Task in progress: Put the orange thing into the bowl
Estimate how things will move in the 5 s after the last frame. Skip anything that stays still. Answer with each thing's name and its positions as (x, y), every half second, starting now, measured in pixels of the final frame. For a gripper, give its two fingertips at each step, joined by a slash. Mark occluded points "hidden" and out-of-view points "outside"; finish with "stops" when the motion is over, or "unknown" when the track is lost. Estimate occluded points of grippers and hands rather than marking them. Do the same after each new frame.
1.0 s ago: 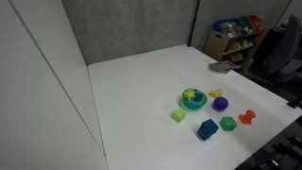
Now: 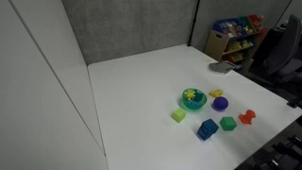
orange plastic toy: (247, 117) (247, 117) (247, 117) (247, 117) (247, 117) (247, 117) (247, 117) (247, 117) (247, 113) (246, 109) (245, 105)
gripper: outside (289, 60)/(282, 65) (270, 72)/(261, 78) (270, 82)/(259, 87) (269, 83)/(259, 88) (267, 90)/(256, 95) (260, 102)/(249, 106) (258, 107)/(247, 111) (255, 112)/(245, 116) (250, 114)/(246, 115) (248, 102)/(244, 104)

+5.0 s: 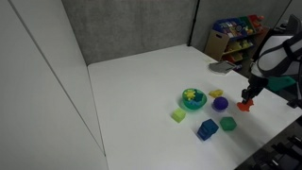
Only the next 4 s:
orange plastic toy: (245, 105) (231, 95) (214, 93) (202, 95) (196, 100) (194, 102) stops
gripper: (248, 102)/(244, 104) (235, 90)/(232, 92) (216, 89)/(213, 90) (204, 93)/(201, 95) (202, 92)/(196, 95) (211, 82)/(202, 85) (233, 65)/(223, 69) (262, 58)/(252, 63) (296, 45)/(283, 49)

